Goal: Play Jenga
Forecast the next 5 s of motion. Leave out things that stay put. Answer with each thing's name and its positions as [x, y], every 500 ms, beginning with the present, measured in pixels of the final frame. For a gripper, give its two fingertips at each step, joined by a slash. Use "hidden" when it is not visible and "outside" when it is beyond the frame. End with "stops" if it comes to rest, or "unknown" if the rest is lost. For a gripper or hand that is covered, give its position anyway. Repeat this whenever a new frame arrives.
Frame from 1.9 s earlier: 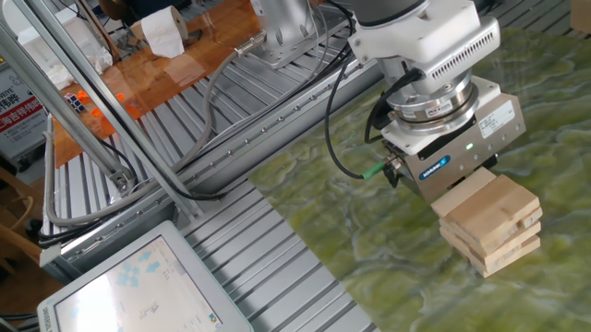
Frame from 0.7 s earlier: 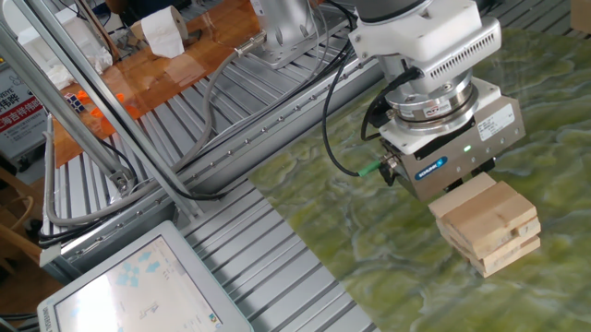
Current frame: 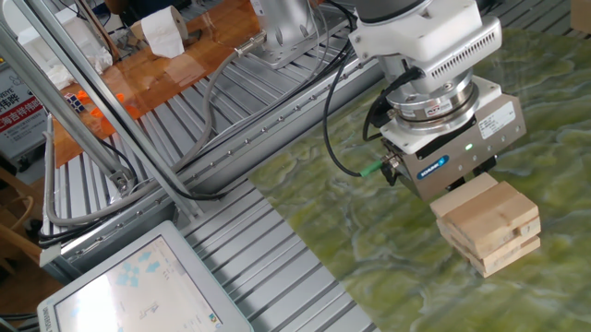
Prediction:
wooden Jenga block: [504, 204] [504, 204] [503, 205] [502, 205] [501, 204] [501, 203] [499, 202] [497, 200] stops
robot gripper: [477, 196]/[497, 183] [477, 196]/[498, 183] [476, 198]/[496, 184] [474, 198]/[494, 184] [472, 197]/[492, 183] [470, 196]/[490, 183] [467, 196]/[488, 182] [464, 196]/[485, 182] stops

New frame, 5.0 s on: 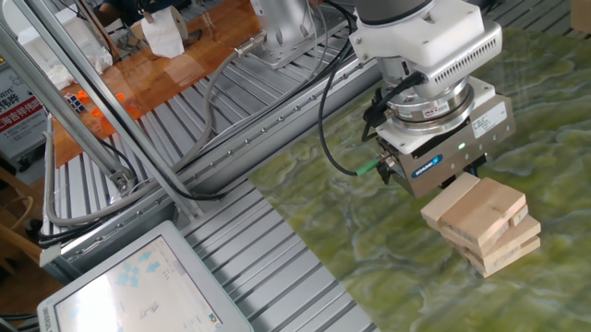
robot gripper: [461, 196]/[480, 181] [459, 195]/[478, 180] [458, 195]/[477, 180] [461, 195]/[481, 181] [466, 196]/[486, 182] [470, 199]/[491, 185] [469, 200]/[490, 186] [468, 203]/[489, 190] [471, 205]/[492, 193] [476, 203]/[496, 191] [479, 201]/[499, 188]

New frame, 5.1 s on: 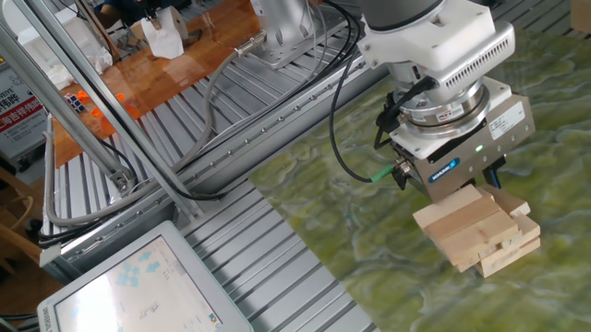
wooden Jenga block: [502, 199] [504, 197] [505, 197] [510, 191] [512, 189] [529, 177] [537, 174] [545, 166] [537, 150] [492, 138] [453, 146]
robot gripper: [479, 201]/[500, 188] [482, 199]/[502, 185] [483, 198]/[503, 184] [487, 194]/[507, 178] [489, 192]/[509, 175] [504, 182]/[523, 163] [514, 179]/[534, 160] [522, 170]/[541, 150] [516, 153]/[536, 135] [475, 141]/[494, 125] [437, 149]/[459, 134]

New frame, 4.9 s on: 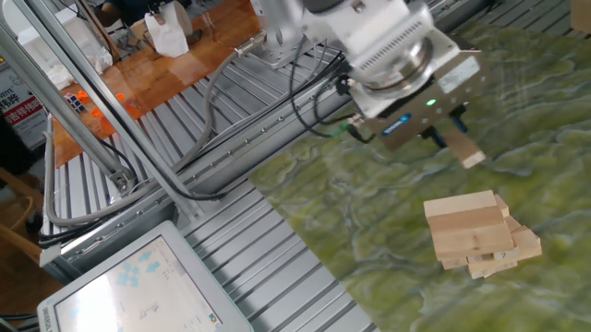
wooden Jenga block: [460, 144] [424, 155] [402, 180] [396, 183] [409, 164] [422, 155] [414, 153] [403, 161] [405, 172] [396, 172] [368, 162]
robot gripper: [443, 147]/[465, 131] [411, 157]/[435, 146] [387, 177]/[413, 168] [381, 177]/[407, 170] [393, 156]/[420, 150] [404, 147]/[433, 141] [398, 145]/[426, 140] [389, 151]/[416, 148] [394, 163]/[423, 161] [388, 164]/[416, 163] [362, 154]/[387, 154]

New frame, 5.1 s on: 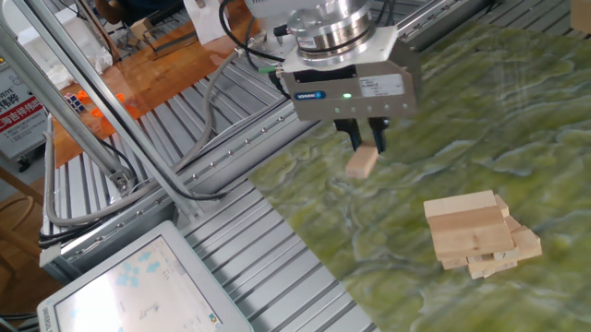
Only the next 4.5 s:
wooden Jenga block: [363, 160] [359, 161] [374, 173] [385, 170] stops
robot gripper: [357, 152]/[381, 152] [353, 153]/[375, 151] [366, 165]/[386, 161] [376, 162]/[396, 157] [373, 162]/[394, 157] [371, 162]/[392, 157] [363, 165]/[402, 154] [360, 160]/[404, 148] [340, 164]/[388, 157] [328, 177]/[372, 174]

